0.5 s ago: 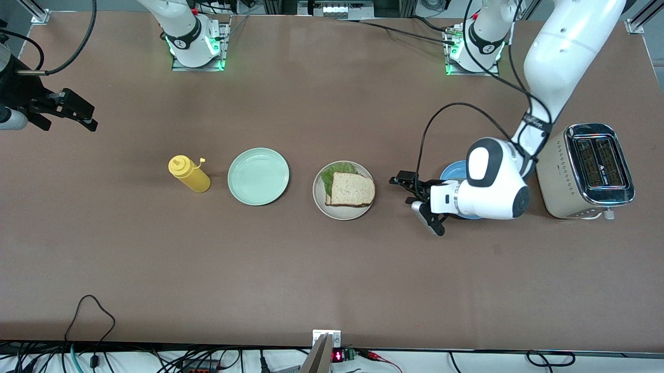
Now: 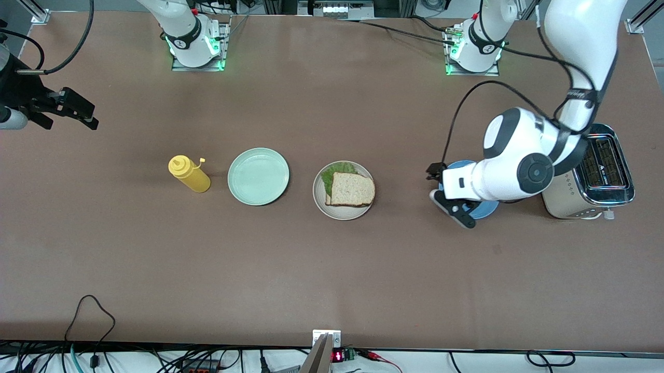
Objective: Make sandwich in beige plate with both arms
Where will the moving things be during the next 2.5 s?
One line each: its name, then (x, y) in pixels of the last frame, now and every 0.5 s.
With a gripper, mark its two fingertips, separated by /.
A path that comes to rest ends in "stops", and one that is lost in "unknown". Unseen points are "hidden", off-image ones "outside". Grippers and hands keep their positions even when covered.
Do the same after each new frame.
robot's left gripper: (430, 177)/(453, 197) (486, 158)/(517, 178) (535, 146)/(574, 156) (545, 137)/(588, 143) (544, 138)/(586, 145) unknown

